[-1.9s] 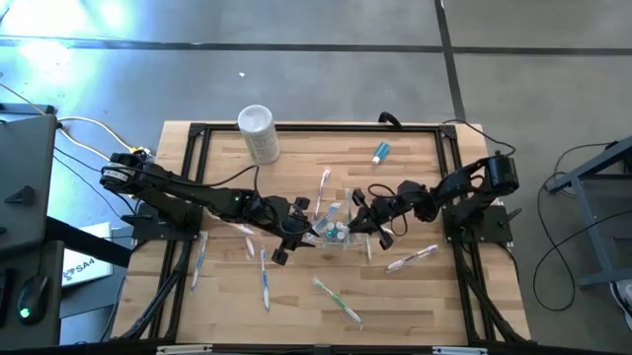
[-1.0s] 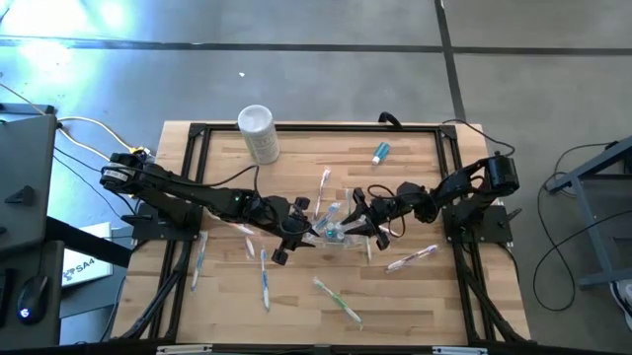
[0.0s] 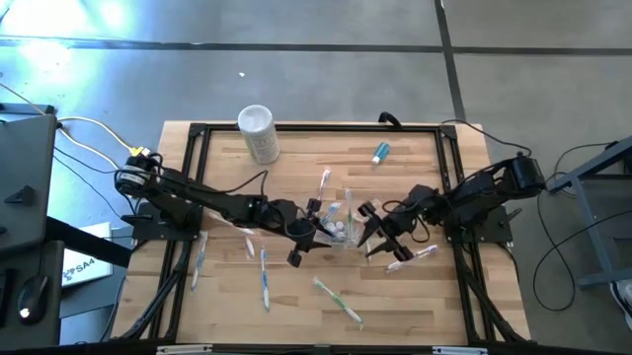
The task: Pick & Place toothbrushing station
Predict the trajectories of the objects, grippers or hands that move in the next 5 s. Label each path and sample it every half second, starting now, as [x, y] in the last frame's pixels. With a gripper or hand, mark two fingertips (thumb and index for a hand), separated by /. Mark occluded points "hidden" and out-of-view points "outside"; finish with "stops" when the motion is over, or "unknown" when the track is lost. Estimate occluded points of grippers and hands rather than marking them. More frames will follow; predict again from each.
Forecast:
blue and white wrapped toothbrush: [265, 279] [265, 279] [265, 279] [265, 279] [265, 279] [265, 279] [265, 279] [263, 272] [260, 261] [264, 248] [293, 226]
robot's left gripper: [334, 238]/[331, 247] [342, 225]/[339, 234] [330, 236]/[327, 245] [291, 240]/[289, 249] [269, 234]/[270, 243] [253, 260]/[258, 265] [253, 260]/[260, 262] [256, 259]/[264, 261] [262, 254]/[262, 254] [267, 233]/[267, 233] [292, 203]/[292, 204]
robot's right gripper: [366, 256]/[359, 248] [365, 255]/[358, 247] [367, 258]/[360, 250] [367, 257]/[360, 249] [374, 257]/[366, 249] [379, 264]/[372, 256] stops

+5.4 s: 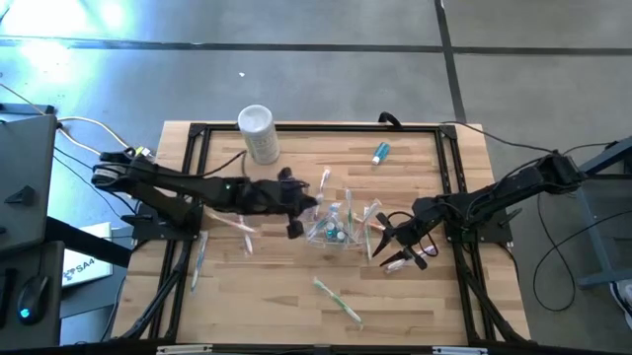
robot's left gripper: [319, 203]/[319, 203] [326, 206]/[326, 206] [325, 203]/[325, 203] [320, 206]/[320, 207] [323, 211]/[323, 212] [322, 206]/[324, 217] [321, 205]/[323, 220] [313, 200]/[314, 216] [308, 198]/[308, 214] [306, 202]/[306, 218] [304, 204]/[304, 220]
robot's right gripper: [379, 265]/[373, 257] [378, 263]/[372, 255] [378, 263]/[372, 255] [378, 263]/[372, 255] [377, 262]/[371, 254] [374, 258]/[368, 250] [381, 227]/[379, 218] [392, 195]/[398, 177] [397, 163]/[407, 145] [399, 132]/[400, 115] [396, 148]/[393, 132]

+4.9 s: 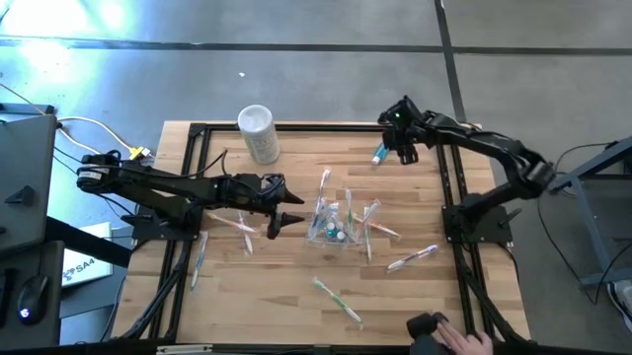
small teal toothpaste tube: [380, 153] [380, 153] [380, 153] hidden hidden [380, 138] [371, 171] [340, 204] [333, 210] stops
human hand: [442, 347]/[437, 324] [423, 341]/[420, 321] [416, 341]/[409, 320] [416, 345]/[411, 327] [419, 348]/[414, 331] outside outside outside outside outside outside
robot's left gripper: [304, 204]/[304, 220] [303, 205]/[302, 222] [303, 205]/[303, 221] [302, 206]/[302, 222] [302, 206]/[301, 222] [304, 201]/[304, 218] [310, 190]/[311, 211] [317, 195]/[317, 216] [328, 200]/[327, 221] [333, 206]/[331, 227] [333, 208]/[331, 224]
robot's right gripper: [395, 145]/[393, 129] [391, 156]/[386, 142] [387, 161]/[382, 148] [386, 165]/[385, 159] [382, 162]/[381, 158] [380, 141]/[381, 136] [370, 172]/[369, 166] [332, 209]/[331, 204] stops

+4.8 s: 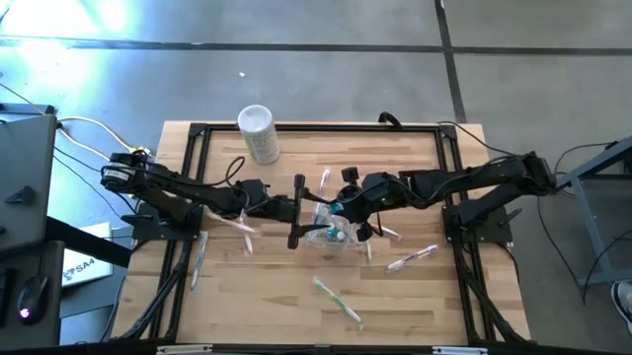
small teal toothpaste tube: [333, 209] [333, 210] [333, 219] [332, 230] [332, 241] [333, 241] [334, 237] stops
robot's left gripper: [333, 206]/[331, 227] [333, 212]/[332, 219] [333, 211]/[332, 219] [328, 243]/[326, 250] [332, 239]/[330, 246] [334, 229]/[333, 235] [331, 228]/[331, 234] [332, 232]/[331, 238] [334, 222]/[333, 238] [335, 223]/[332, 239] [291, 229]/[290, 245]
robot's right gripper: [329, 211]/[328, 205] [329, 212]/[328, 206] [330, 212]/[328, 193] [364, 213]/[363, 190] [377, 216]/[379, 194] [383, 213]/[387, 193] [384, 213]/[388, 193] [384, 213]/[388, 193] [385, 215]/[388, 195] [386, 224]/[387, 204] [387, 223]/[388, 203]

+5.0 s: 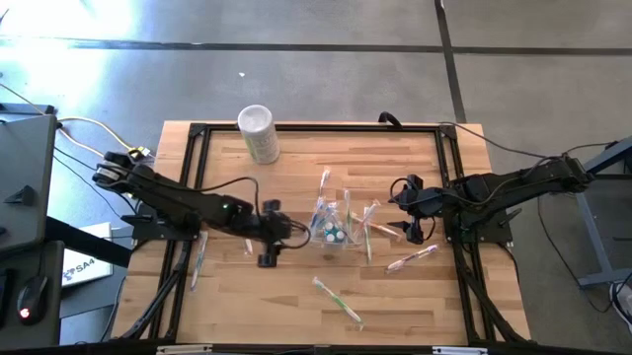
pink wrapped toothbrush: hidden hidden hidden hidden hidden hidden [266, 215] [295, 238] [322, 252] stops
light blue wrapped toothbrush: [199, 260] [199, 260] [199, 260] [199, 260] [198, 273] [196, 292] stops
robot's left gripper: [291, 229]/[290, 245] [233, 212]/[237, 226] [232, 218]/[235, 231] [226, 218]/[230, 231] [227, 226]/[229, 232] [239, 216]/[239, 217] [266, 200]/[265, 201] [302, 236]/[301, 236] [327, 247]/[326, 247] [327, 251]/[326, 250] [327, 252]/[327, 252]
robot's right gripper: [387, 223]/[388, 203] [387, 223]/[388, 203] [387, 223]/[388, 203] [387, 223]/[388, 203] [387, 223]/[388, 203] [387, 223]/[388, 203] [390, 233]/[389, 214] [389, 241]/[385, 221] [373, 251]/[368, 232] [372, 272]/[361, 255] [362, 255]/[355, 235]

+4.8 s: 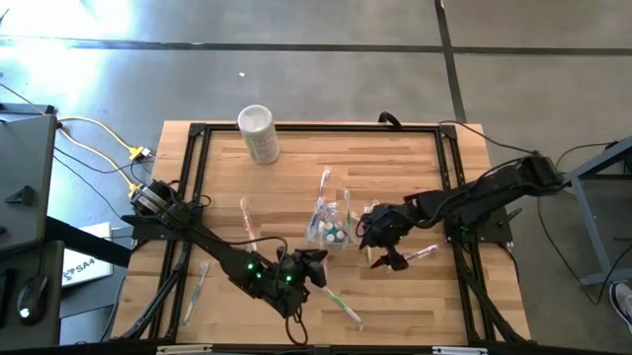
pink wrapped toothbrush: [323, 252] [327, 254] [332, 256] [340, 253] [342, 251] [341, 252] [339, 259] [367, 239] [359, 224] [353, 228] [350, 230]
robot's left gripper: [327, 251]/[326, 251] [330, 256]/[329, 255] [335, 258]/[335, 258] [344, 257]/[343, 256] [344, 256]/[344, 256] [345, 259]/[343, 257] [343, 262]/[335, 257] [329, 233]/[322, 235] [301, 197]/[301, 211] [302, 201]/[302, 214] [306, 203]/[306, 216]
robot's right gripper: [370, 267]/[360, 250] [345, 242]/[340, 220] [343, 244]/[336, 222] [340, 251]/[332, 229] [340, 249]/[336, 241] [340, 249]/[340, 248] [347, 250]/[346, 249] [369, 234]/[369, 233] [364, 215]/[364, 214] [354, 223]/[354, 223] [352, 226]/[352, 223]

